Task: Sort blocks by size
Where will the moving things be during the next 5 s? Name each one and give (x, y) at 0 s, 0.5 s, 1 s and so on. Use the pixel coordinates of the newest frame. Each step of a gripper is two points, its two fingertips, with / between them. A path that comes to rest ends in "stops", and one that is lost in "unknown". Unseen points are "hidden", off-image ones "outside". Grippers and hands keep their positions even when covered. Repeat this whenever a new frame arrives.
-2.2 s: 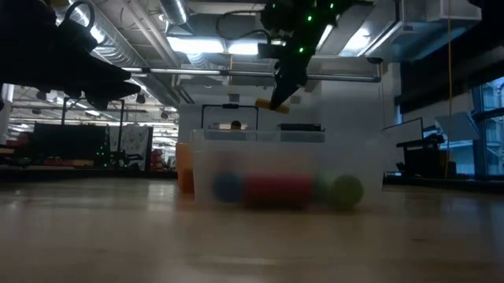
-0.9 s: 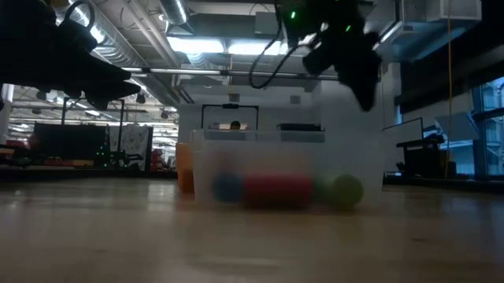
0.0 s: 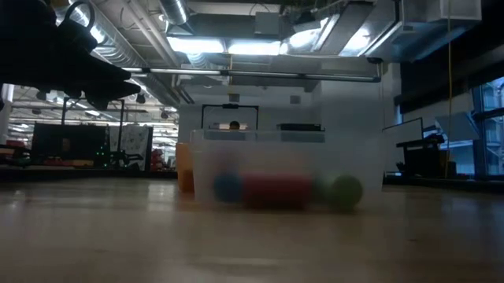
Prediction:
small dark blue block: hidden hidden hidden hidden hidden hidden hidden (408, 109) (291, 97) hidden hidden
robot's right gripper: outside outside outside outside outside outside outside (431, 128)/(422, 120) (297, 106)/(297, 98) (245, 119)/(251, 117) (317, 128)/(320, 126)

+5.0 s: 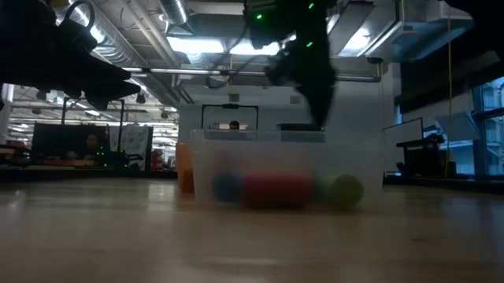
yellow arch block: hidden hidden hidden hidden hidden hidden hidden hidden hidden (466, 174) (391, 146)
robot's right gripper: (317, 128)/(320, 126) (405, 104)/(393, 105) outside outside outside outside outside outside outside outside (396, 149)/(398, 149)

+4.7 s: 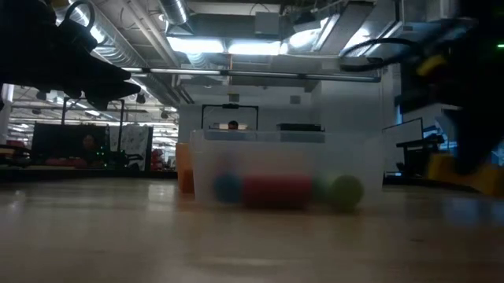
yellow arch block: (466, 174) (341, 128) (256, 119) (241, 130) hidden hidden hidden hidden hidden hidden hidden
robot's right gripper: (464, 174)/(466, 173) (344, 130)/(346, 129) (256, 120)/(258, 120) (252, 121)/(260, 123) (310, 72)/(313, 72) (375, 68)/(377, 71) (401, 101)/(401, 109) (407, 73)/(405, 86) (398, 74)/(393, 87) (405, 72)/(393, 81) (403, 74)/(392, 82)

